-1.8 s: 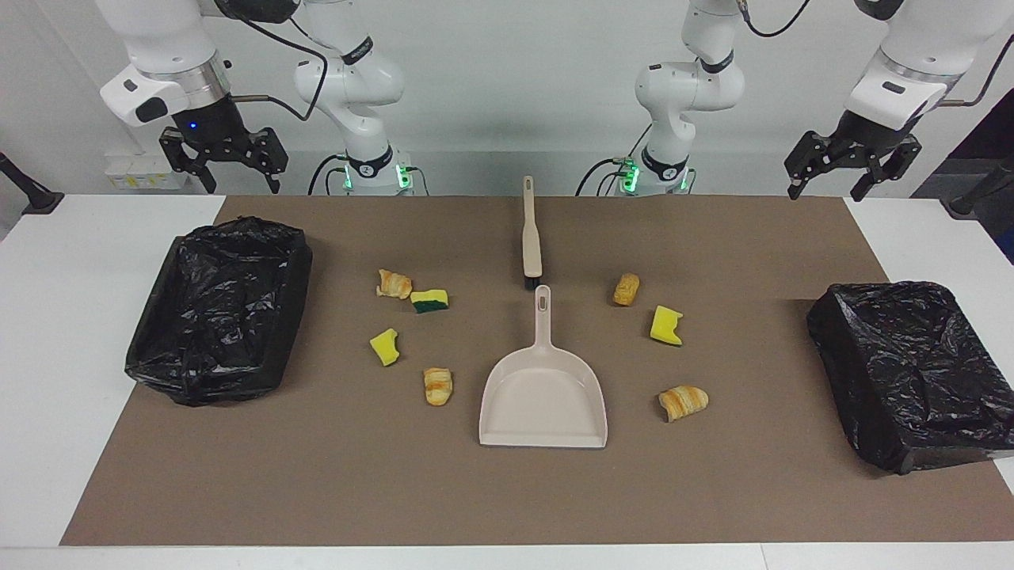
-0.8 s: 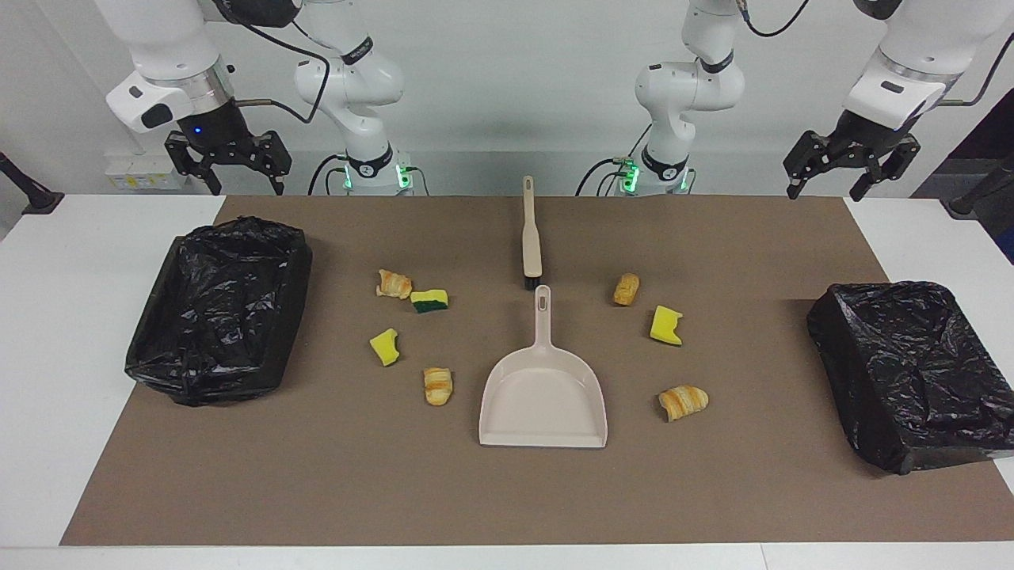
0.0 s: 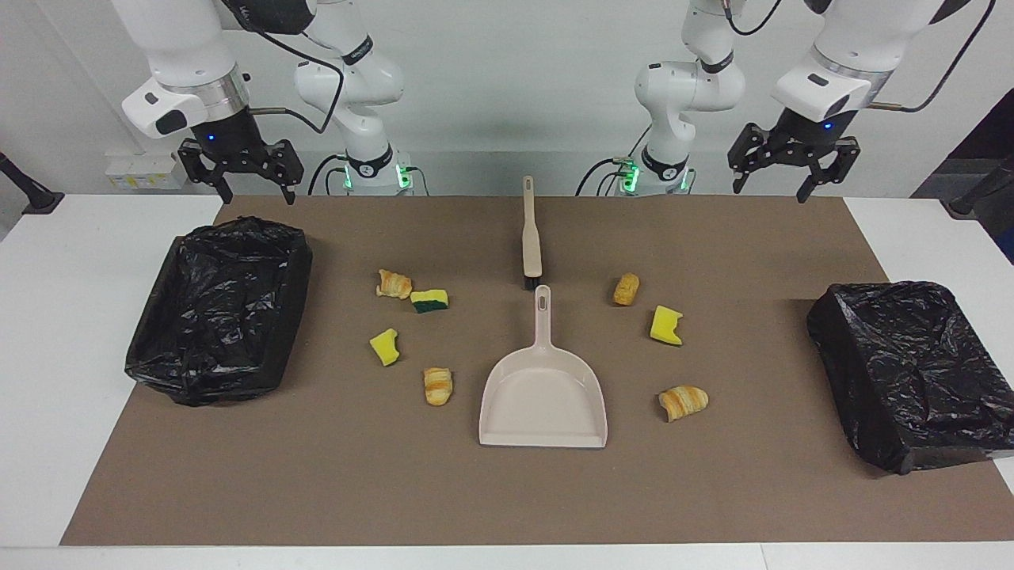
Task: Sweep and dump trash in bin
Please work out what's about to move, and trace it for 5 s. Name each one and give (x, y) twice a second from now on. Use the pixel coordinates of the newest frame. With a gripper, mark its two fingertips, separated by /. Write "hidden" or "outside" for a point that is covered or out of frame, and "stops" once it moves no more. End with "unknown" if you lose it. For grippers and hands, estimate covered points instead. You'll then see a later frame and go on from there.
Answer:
beige dustpan: (543, 389) (543, 389) (543, 389) (543, 389) (543, 389) (543, 389) (533, 391) (521, 391) (518, 351) (507, 328) (514, 321)
beige hand brush: (531, 238) (531, 238) hidden hidden hidden hidden hidden (570, 261) (635, 325) (705, 404) (728, 432)
robot's left gripper: (744, 190)/(804, 197) (654, 189)/(708, 197) (552, 191)/(597, 197) (513, 203)/(552, 209) (513, 206)/(550, 210) (524, 210)/(540, 212) (533, 215)/(543, 216) (573, 224)/(584, 226) (655, 276)/(667, 280) (733, 365)/(746, 372) (770, 406)/(783, 415)
robot's right gripper: (230, 200)/(288, 201) (261, 229)/(319, 230) (315, 254)/(369, 258) (425, 293)/(473, 303) (501, 301)/(546, 308) (517, 312)/(560, 318) (529, 318)/(548, 320) (508, 312)/(524, 312) (461, 280)/(476, 271) (425, 296)/(433, 283) (446, 291)/(452, 278)

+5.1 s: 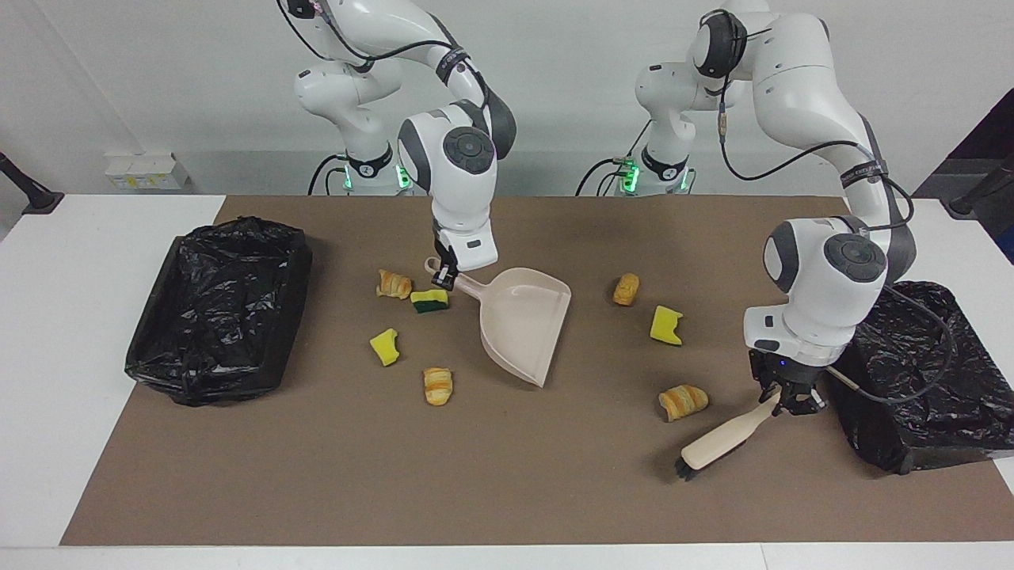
beige hand brush: (730, 435) (701, 381) (672, 334) (684, 309) (706, 297) (688, 278) (635, 291) (582, 291) (560, 289) (635, 332) (622, 339)
small brown bread roll: (627, 288) (627, 288) (627, 288) (627, 288) (627, 288) (626, 289) (608, 295) (561, 302) (528, 313) (521, 315) (520, 319)
yellow sponge piece: (665, 325) (663, 318) (657, 305) (656, 302) (656, 302) (654, 304) (627, 321) (572, 338) (549, 345) stops
striped croissant piece: (683, 402) (665, 363) (644, 329) (641, 331) (643, 329) (642, 331) (628, 351) (610, 364) (610, 364) (610, 364) (595, 354)
robot's left gripper: (769, 402)/(780, 412) (750, 362)/(758, 372) (712, 305)/(719, 315) (714, 266)/(725, 273) (706, 251)/(718, 251) (664, 238)/(675, 235) (610, 258)/(620, 255) (557, 251)/(567, 250) (535, 242)/(546, 242) (627, 287)/(639, 289) (632, 299)/(644, 302)

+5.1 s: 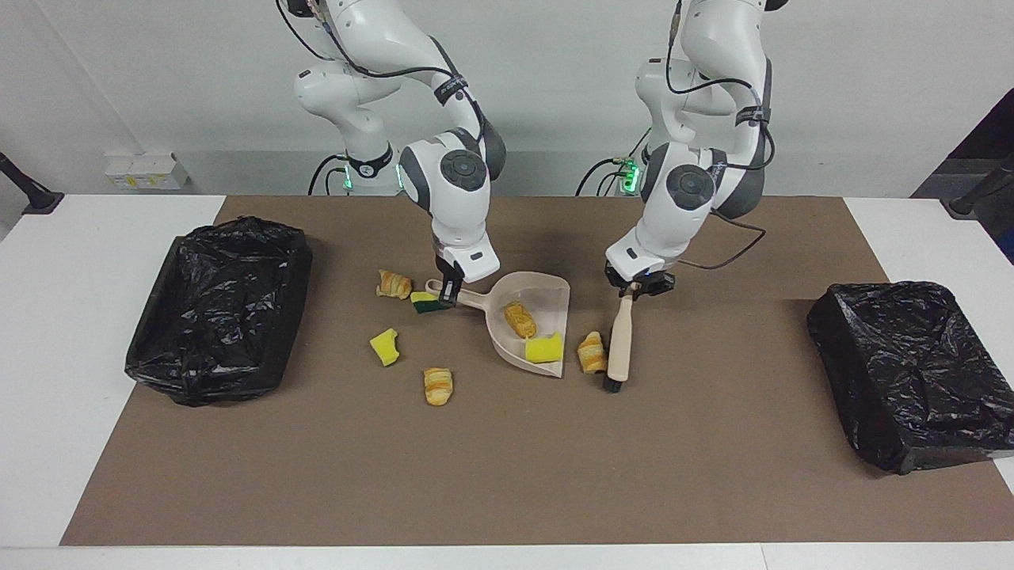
beige dustpan: (520, 320) (520, 320) (520, 320) (511, 322) (471, 323) (384, 313) (251, 299) (192, 283) (196, 282) (184, 260) (199, 261)
beige hand brush: (619, 339) (574, 304) (569, 274) (587, 248) (573, 228) (552, 219) stops
small brown bread roll: (520, 320) (517, 317) (512, 315) (503, 317) (460, 316) (372, 305) (242, 290) (190, 279) (249, 298) (253, 307) (253, 307)
yellow sponge piece: (543, 348) (529, 341) (521, 340) (512, 343) (467, 345) (374, 336) (237, 321) (187, 309) (249, 324) (241, 335) (233, 337)
striped croissant piece: (593, 353) (549, 315) (531, 301) (525, 303) (488, 301) (407, 291) (282, 281) (224, 269) (258, 283) stops
robot's left gripper: (625, 297)/(636, 300) (572, 257)/(582, 260) (570, 235)/(581, 237) (585, 216)/(596, 216) (560, 191)/(570, 191) (536, 193)/(545, 192) (535, 197)/(545, 196) (528, 203)/(555, 201) (547, 215)/(588, 216) (644, 226)/(694, 232) (726, 199)/(782, 206)
robot's right gripper: (450, 307)/(454, 294) (450, 307)/(454, 294) (450, 307)/(454, 294) (445, 308)/(449, 296) (398, 306)/(404, 292) (293, 291)/(303, 277) (159, 264)/(171, 251) (94, 243)/(107, 230) (100, 253)/(108, 238) (57, 195)/(69, 181) (111, 178)/(133, 170)

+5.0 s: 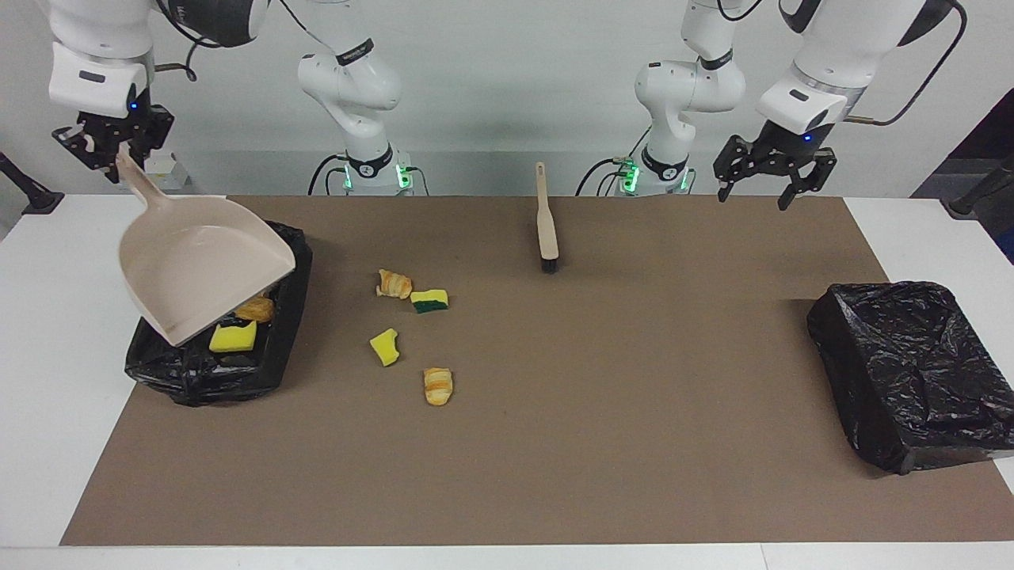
beige dustpan: (198, 260) (283, 316) (399, 371) (497, 372) (543, 379) stops
robot's left gripper: (726, 199)/(781, 206) (758, 214)/(816, 219) (770, 214)/(828, 218) stops
robot's right gripper: (109, 177)/(131, 169) (259, 223)/(281, 221) (408, 282)/(426, 283) (500, 289)/(517, 288) (528, 303)/(544, 303) (530, 308)/(546, 308) (528, 311)/(544, 311) (519, 310)/(552, 309) (506, 259)/(553, 259) (537, 204)/(578, 202) (526, 181)/(562, 181)

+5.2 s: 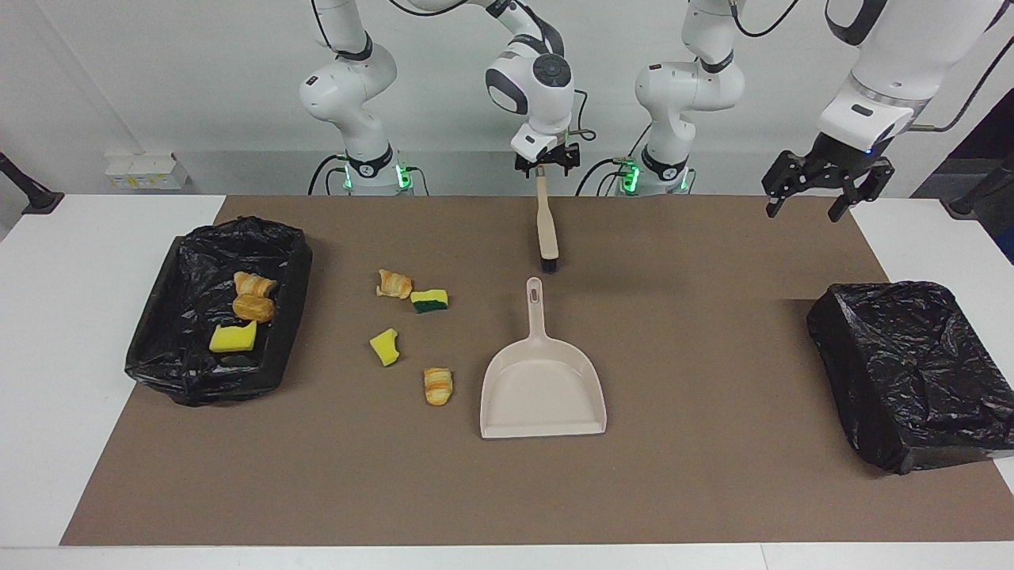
beige hand brush: (547, 222) (547, 222) (547, 223) (547, 227) (489, 233) (417, 247) (352, 274) (345, 280) (349, 292) (358, 306) (363, 312)
robot's left gripper: (776, 213)/(834, 216) (776, 213)/(834, 216) (776, 213)/(834, 216) (776, 213)/(834, 216) (777, 213)/(835, 216) (783, 212)/(841, 215) (772, 211)/(830, 215) (637, 258)/(692, 267) (531, 307)/(577, 314) (515, 314)/(555, 320) (541, 325)/(557, 328)
robot's right gripper: (530, 177)/(565, 175) (527, 179)/(562, 177) (538, 183)/(550, 182) (539, 187)/(550, 186) (500, 168)/(512, 169) (418, 192)/(430, 194) (348, 216)/(361, 217) (346, 222)/(359, 223) (349, 237)/(362, 237) (350, 252)/(362, 251) (354, 257)/(367, 256)

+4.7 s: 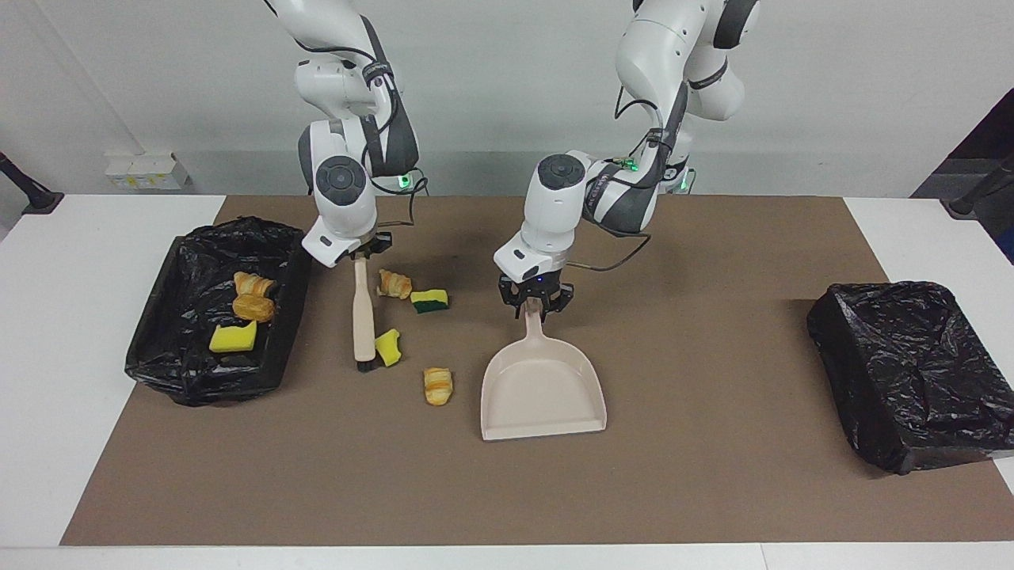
beige dustpan: (542, 383) (551, 388) (573, 363) (572, 340) (567, 337) (562, 324) (560, 315) (559, 314) (561, 314) (565, 315) (570, 318)
beige hand brush: (363, 312) (363, 312) (358, 305) (355, 300) (359, 273) (381, 272) (437, 280) (480, 282) (513, 282) (476, 276) (379, 321)
striped croissant piece: (395, 283) (395, 283) (395, 283) (395, 283) (395, 283) (409, 286) (464, 293) (500, 298) (555, 313) (571, 318) (576, 321)
yellow and green sponge: (429, 299) (429, 299) (429, 299) (429, 299) (429, 299) (429, 299) (465, 311) (507, 324) (542, 339) (551, 343) (555, 346)
robot's left gripper: (517, 317)/(543, 321) (566, 322)/(581, 326) (618, 309)/(629, 318) (630, 305)/(636, 317) (626, 307)/(631, 319) (624, 307)/(626, 319) (619, 297)/(621, 310) (619, 298)/(621, 310) (622, 298)/(623, 310) (624, 299)/(626, 311) (631, 301)/(633, 314)
robot's right gripper: (354, 257)/(366, 256) (353, 255)/(365, 254) (349, 247)/(362, 247) (349, 244)/(362, 244) (360, 215)/(372, 218) (385, 218)/(396, 220) (435, 235)/(445, 235) (473, 235)/(484, 233) (512, 235)/(523, 232) (469, 222)/(481, 220) (356, 266)/(369, 264)

